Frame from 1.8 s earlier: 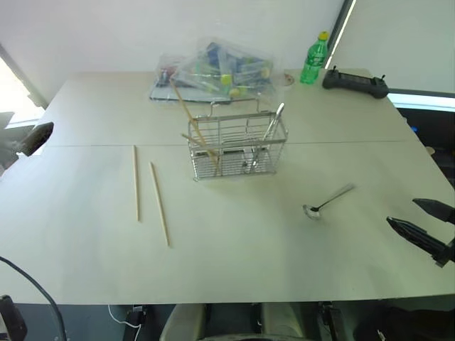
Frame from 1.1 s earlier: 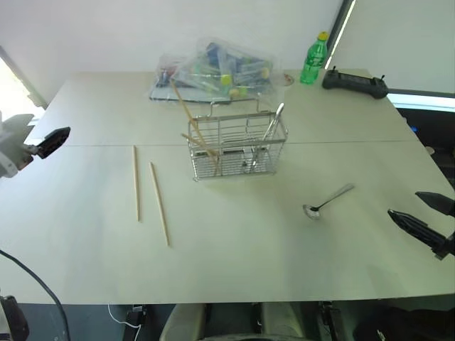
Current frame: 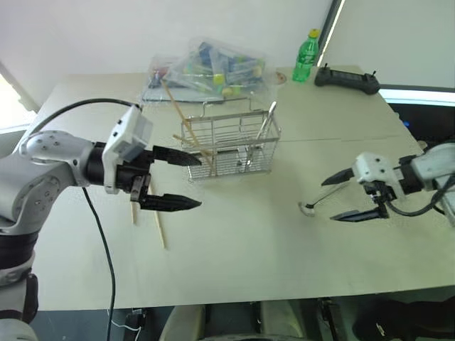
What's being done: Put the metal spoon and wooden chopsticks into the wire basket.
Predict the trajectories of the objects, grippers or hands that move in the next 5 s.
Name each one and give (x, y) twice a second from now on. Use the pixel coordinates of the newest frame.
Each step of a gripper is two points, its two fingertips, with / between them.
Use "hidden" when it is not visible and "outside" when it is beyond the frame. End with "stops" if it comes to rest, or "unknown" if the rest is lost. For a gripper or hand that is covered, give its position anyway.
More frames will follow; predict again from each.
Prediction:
metal spoon: (326, 202) (326, 202) (321, 198) (319, 196) (319, 196) (316, 193) (313, 190) (311, 160) (277, 87) (259, 83) (262, 124)
left gripper: (202, 204)/(202, 164) (201, 208)/(203, 167) (202, 207)/(203, 166) (209, 194)/(207, 155) (214, 186)/(209, 148) (213, 185)/(209, 146) (211, 180)/(207, 141) (211, 171)/(206, 132) (212, 147)/(202, 109) (211, 126)/(197, 89) (210, 113)/(194, 76)
right gripper: (330, 218)/(321, 185) (322, 215)/(313, 185) (314, 205)/(310, 192) (311, 199)/(309, 196) (310, 201)/(307, 191) (307, 197)/(306, 188) (304, 192)/(304, 189) (306, 160)/(306, 157) (274, 86)/(276, 82) (255, 77)/(257, 73) (256, 85)/(275, 71)

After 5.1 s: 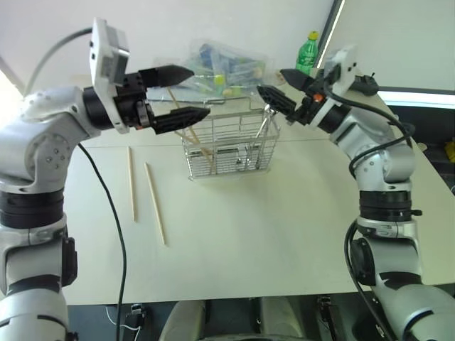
metal spoon: (263, 134) (264, 132) (269, 133) (271, 133) stops
wooden chopstick: (136, 183) (136, 183) (136, 183) (136, 183) (136, 183) (136, 183) (138, 181) (151, 151) (176, 111) (201, 71) (210, 108)
left gripper: (210, 111)/(194, 73) outside (87, 97)/(56, 83) (111, 122)/(90, 110) (136, 147)/(123, 136) (151, 159)/(143, 151) (145, 158)/(143, 154) (155, 120)/(153, 118) (179, 65)/(176, 64) (203, 11)/(199, 11) (225, 2)/(197, 0)
right gripper: (257, 87)/(280, 70) (310, 77)/(324, 49) (311, 182)/(314, 140) (296, 193)/(305, 156) (282, 205)/(296, 171) (275, 214)/(291, 183) (276, 216)/(292, 186) (280, 216)/(296, 186) (284, 211)/(302, 183) (288, 206)/(307, 180) (289, 202)/(309, 177)

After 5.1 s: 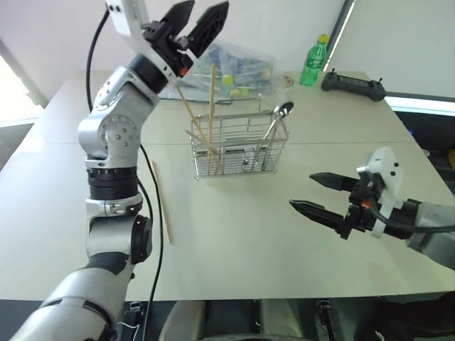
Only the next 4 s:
wooden chopstick: (160, 204) (160, 204) (162, 203) (164, 202) (170, 198) (108, 105) (132, 8) (201, 34) (211, 54)
left gripper: (229, 2)/(195, 0) outside (125, 102)/(98, 90) (146, 138)/(132, 131) (164, 166)/(161, 164) (87, 67)/(83, 64) outside outside (215, 0)/(210, 0)
right gripper: (289, 201)/(309, 176) (284, 201)/(304, 178) (279, 201)/(299, 179) (277, 204)/(297, 182) (274, 206)/(294, 184) (276, 201)/(296, 179) stops

